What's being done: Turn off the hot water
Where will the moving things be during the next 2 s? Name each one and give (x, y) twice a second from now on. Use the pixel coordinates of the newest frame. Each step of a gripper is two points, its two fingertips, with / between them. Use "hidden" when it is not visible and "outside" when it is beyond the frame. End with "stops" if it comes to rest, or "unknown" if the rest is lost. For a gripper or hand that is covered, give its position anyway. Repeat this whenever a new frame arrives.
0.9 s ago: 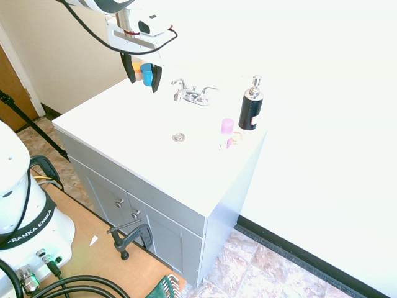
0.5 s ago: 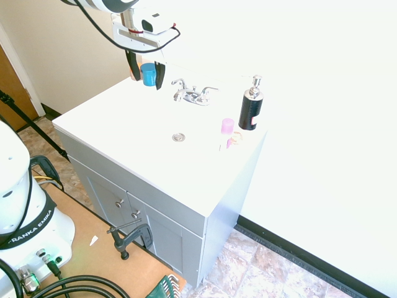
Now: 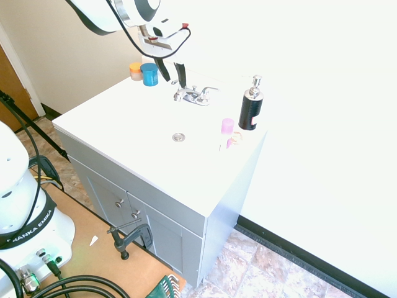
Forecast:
robot gripper: (168, 81)/(184, 88) (180, 83)/(194, 88) (177, 83)/(191, 88) (170, 82)/(183, 88) (165, 78)/(180, 85)

